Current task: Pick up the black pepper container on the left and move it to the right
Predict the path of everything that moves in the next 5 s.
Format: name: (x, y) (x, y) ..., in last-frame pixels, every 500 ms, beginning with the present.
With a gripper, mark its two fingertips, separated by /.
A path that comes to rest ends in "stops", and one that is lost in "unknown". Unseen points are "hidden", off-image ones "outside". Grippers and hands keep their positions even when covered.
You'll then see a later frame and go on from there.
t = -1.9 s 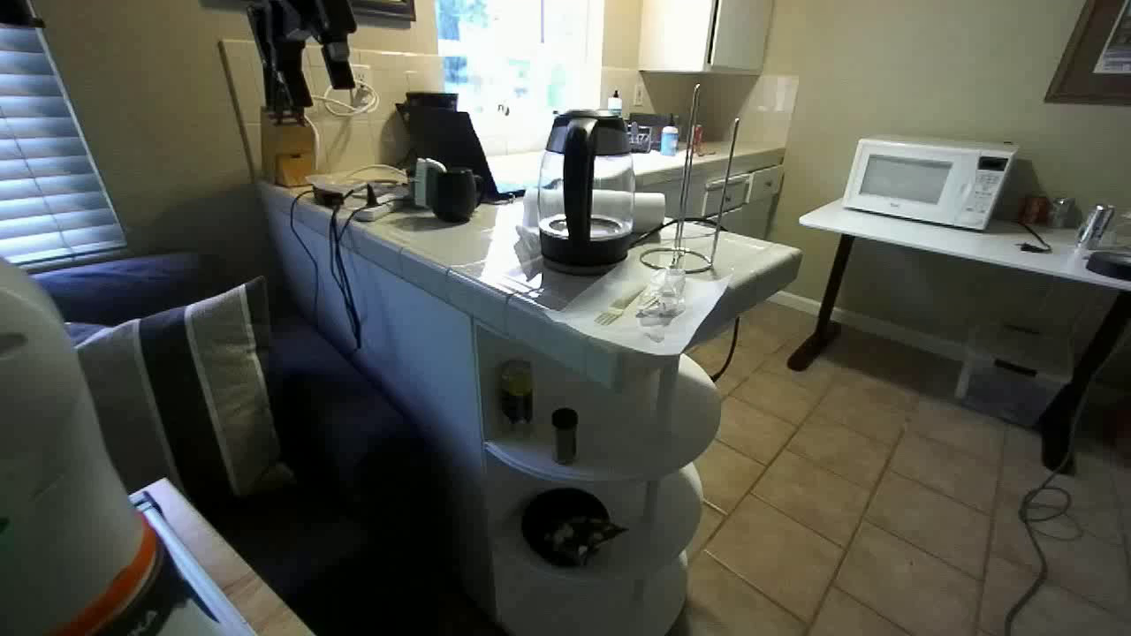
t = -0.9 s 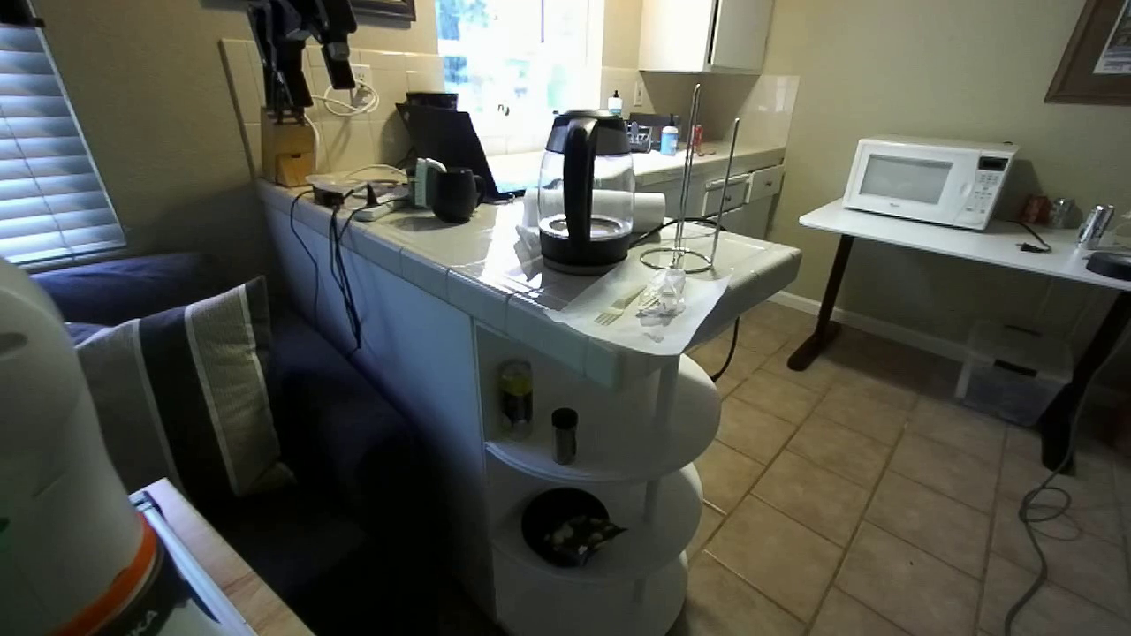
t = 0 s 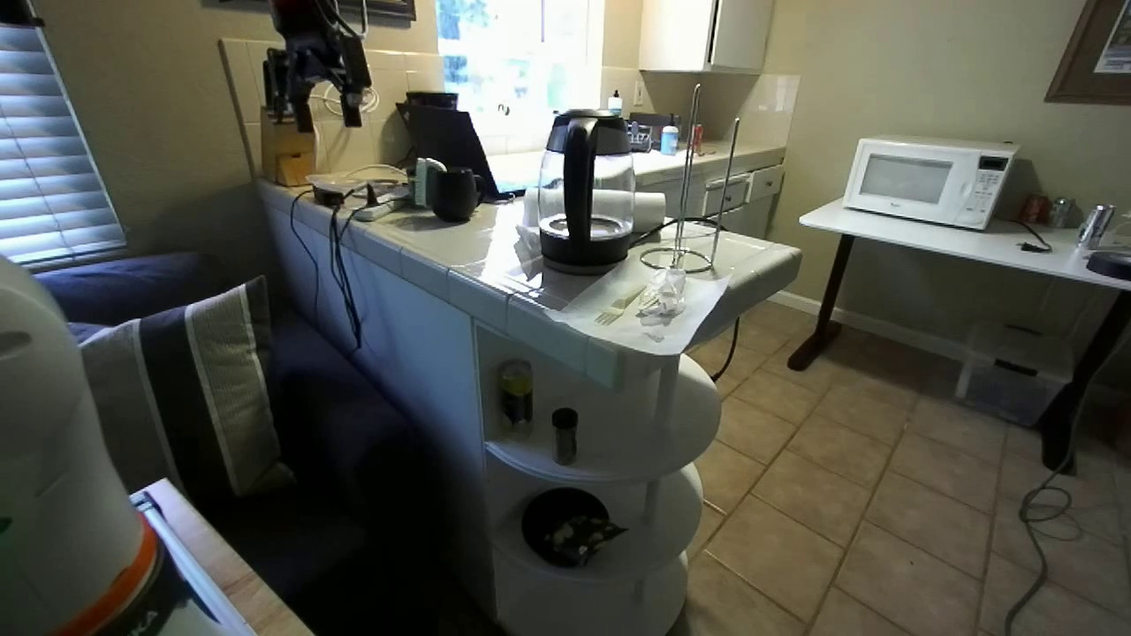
gripper: (355, 125)/(311, 133) (368, 161)/(319, 164) (393, 150)/(350, 159) (396, 142)/(352, 149) (397, 143)/(353, 149) (417, 163)/(375, 168) (406, 167)/(365, 171) (416, 172)/(377, 178) (423, 166)/(386, 175) (430, 164)/(393, 173) (435, 168)/(399, 176)

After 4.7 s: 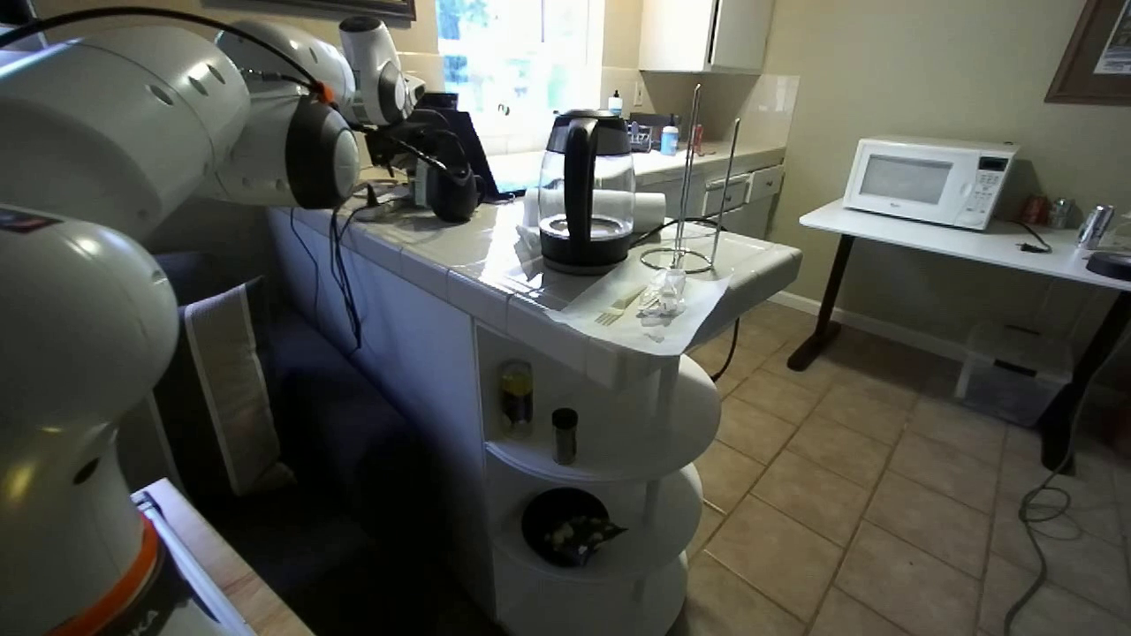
black pepper container: (415, 180) (415, 180) (415, 180) (415, 180) (415, 180) (415, 180) (412, 171) (406, 154) (399, 134) (393, 134) (386, 140)
gripper: (431, 167)/(395, 175) (437, 169)/(401, 176) (437, 174)/(408, 176) (434, 175)/(403, 176) (427, 177)/(407, 177) (428, 177)/(409, 177) (419, 174)/(400, 175) (410, 141)/(390, 141) (409, 118)/(390, 117) (393, 103)/(378, 100) (388, 113)/(381, 108)

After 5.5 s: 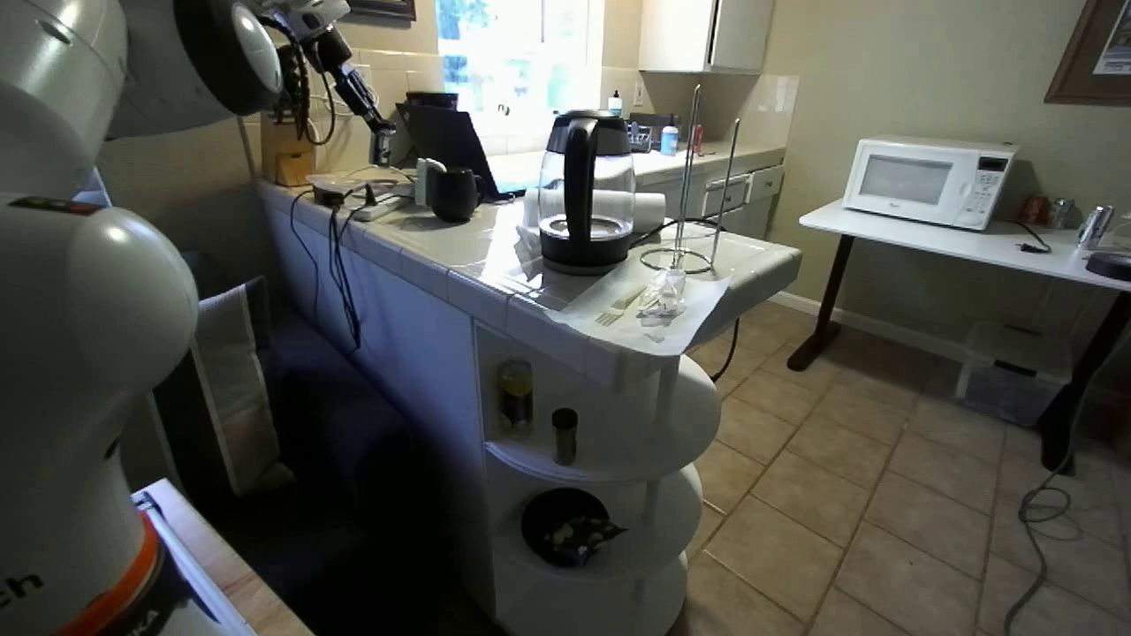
black pepper container: (380, 147) (375, 155) (375, 155) (389, 161) (415, 158) (443, 165) (484, 177) (491, 187) (498, 198) (504, 207) (504, 207)
gripper: (380, 129)/(382, 124) (372, 136)/(379, 132) (372, 137)/(379, 133) (384, 140)/(393, 139) (407, 136)/(419, 137) (436, 142)/(445, 145) (481, 156)/(484, 158) (509, 180)/(509, 180) (507, 182)/(507, 182) (505, 187)/(503, 186) (501, 185)/(495, 184)

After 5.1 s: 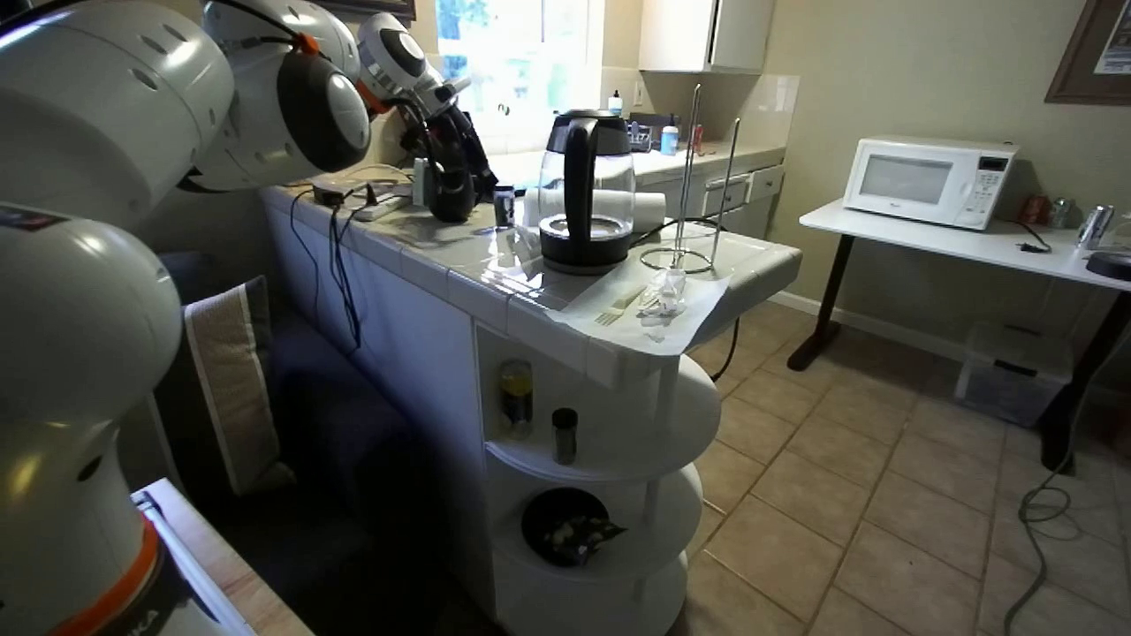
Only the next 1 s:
gripper: (496, 182)/(489, 181) (462, 164)/(459, 171) (453, 138)/(443, 152)

